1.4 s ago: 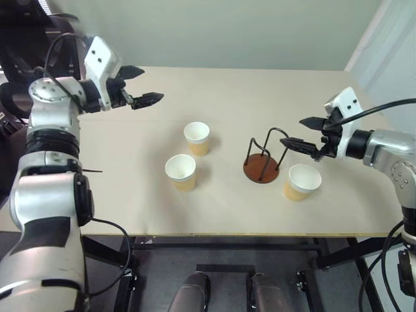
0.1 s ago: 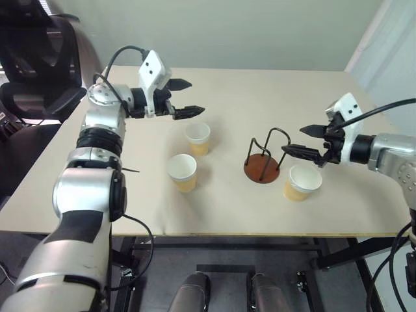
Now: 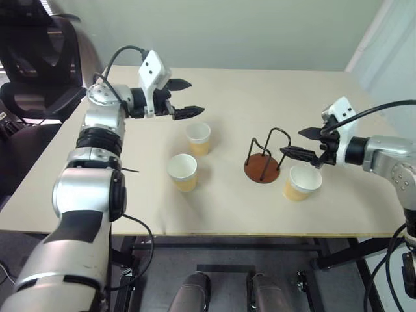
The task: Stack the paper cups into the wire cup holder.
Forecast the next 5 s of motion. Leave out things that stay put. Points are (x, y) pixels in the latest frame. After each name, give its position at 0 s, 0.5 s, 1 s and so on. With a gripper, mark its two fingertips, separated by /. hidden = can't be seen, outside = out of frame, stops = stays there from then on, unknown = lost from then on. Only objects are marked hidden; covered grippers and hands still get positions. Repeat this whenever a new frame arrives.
wire cup holder with wooden base: (264, 160) (263, 160) (261, 161) (259, 161) (254, 157) (250, 155) (247, 158) (245, 160) stops
left gripper: (192, 84)/(205, 109) (187, 85)/(201, 109) (182, 85)/(196, 110) (178, 85)/(192, 110) (178, 86)/(192, 110) (178, 86)/(192, 111) (178, 86)/(192, 111) (179, 86)/(192, 111) (179, 86)/(192, 111) (182, 88)/(194, 113) (192, 98)/(200, 124)
right gripper: (298, 133)/(280, 150) (290, 136)/(277, 148) (282, 139)/(274, 146) (276, 141)/(272, 144) (269, 137)/(266, 140) (265, 134)/(261, 137) (260, 135)/(257, 139) (256, 136)/(252, 140) (257, 130)/(250, 137) (269, 119)/(259, 131) (284, 139)/(278, 155)

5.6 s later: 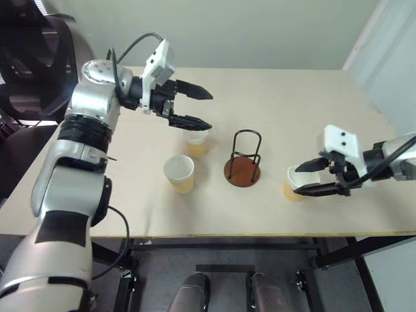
yellow and white paper cup: (302, 182) (304, 183) (305, 185) (305, 190) (299, 138) (268, 122) (255, 132) (251, 143) (246, 158) stops
left gripper: (213, 98)/(213, 127) (205, 111)/(200, 142) (207, 109)/(201, 141) (200, 94)/(198, 127) (186, 111)/(183, 141) (181, 101)/(179, 132) (179, 99)/(178, 131) (181, 101)/(180, 132) (181, 104)/(181, 134) (179, 113)/(175, 143) (183, 110)/(175, 139)
right gripper: (294, 170)/(293, 191) (298, 177)/(298, 198) (303, 189)/(302, 203) (306, 196)/(303, 205) (307, 141)/(297, 154) (277, 124)/(267, 138) (261, 134)/(254, 146) (257, 119)/(252, 135) (252, 99)/(250, 121) (280, 92)/(274, 115) (290, 92)/(284, 115)

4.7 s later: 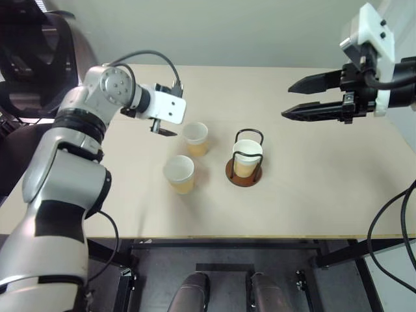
yellow and white paper cup: (197, 138) (197, 138) (197, 138) (197, 139) (195, 136) (198, 119) (219, 105) (239, 96) (248, 104) (251, 118) (248, 128)
left gripper: (183, 105)/(177, 135) (183, 113)/(174, 141) (187, 120)/(174, 146) (195, 125)/(181, 148) (193, 131)/(184, 143) (195, 118)/(188, 127) (214, 102)/(208, 114) (232, 92)/(224, 104) (242, 99)/(233, 110) (245, 112)/(235, 122) (242, 121)/(232, 131)
right gripper: (287, 91)/(281, 114) (293, 92)/(286, 115) (295, 93)/(289, 115) (295, 93)/(288, 115) (294, 94)/(287, 116) (303, 112)/(298, 133) (318, 118)/(314, 139) (334, 120)/(331, 140) (338, 124)/(335, 143) (338, 127)/(336, 146) (338, 127)/(336, 147)

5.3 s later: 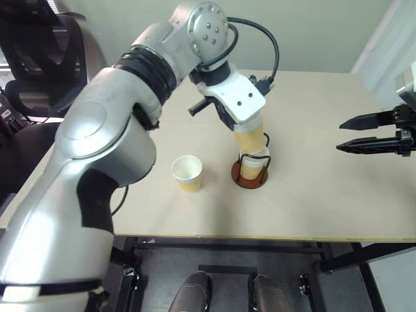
yellow and white paper cup: (249, 130) (252, 138) (256, 149) (257, 155) stops
left gripper: (244, 122)/(234, 132) (247, 122)/(231, 136) (253, 121)/(228, 142) (260, 116)/(234, 142) (209, 112)/(188, 140) (170, 149)/(139, 169) (177, 165)/(146, 181) (183, 166)/(152, 182) (190, 176)/(159, 190) (187, 180)/(155, 194) (182, 180)/(165, 188)
right gripper: (339, 127)/(336, 147) (338, 129)/(335, 149) (337, 131)/(334, 151) (335, 124)/(330, 144) (320, 123)/(315, 144) (317, 129)/(315, 148) (310, 125)/(308, 146) (307, 109)/(308, 131) stops

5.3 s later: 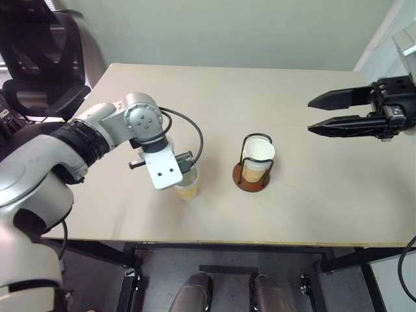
yellow and white paper cup: (185, 181) (187, 174) (200, 139) (218, 111) (239, 103) (254, 112) (256, 125) (256, 133) (260, 132) (262, 134) (261, 138)
left gripper: (179, 181)/(171, 185) (183, 174)/(174, 178) (196, 141)/(188, 148) (214, 114)/(206, 122) (234, 108)/(228, 116) (247, 117)/(241, 125) (249, 130)/(243, 137) (248, 136)/(243, 143) (252, 135)/(246, 143) (254, 135)/(249, 143) (254, 138)/(248, 146)
right gripper: (307, 105)/(307, 129) (309, 104)/(309, 128) (314, 104)/(314, 128) (324, 114)/(326, 138) (334, 117)/(336, 141) (337, 115)/(339, 139) (336, 117)/(338, 140) stops

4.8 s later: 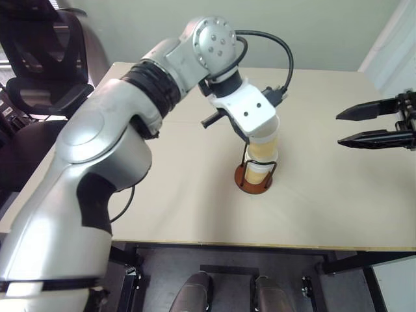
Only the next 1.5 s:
yellow and white paper cup: (263, 136) (259, 141) (261, 148) (260, 155)
left gripper: (255, 136)/(249, 144) (252, 140)/(246, 148) (264, 126)/(247, 145) (267, 94)/(246, 129)
right gripper: (335, 118)/(337, 142) (336, 120)/(337, 144) (336, 116)/(337, 140) (339, 109)/(339, 132)

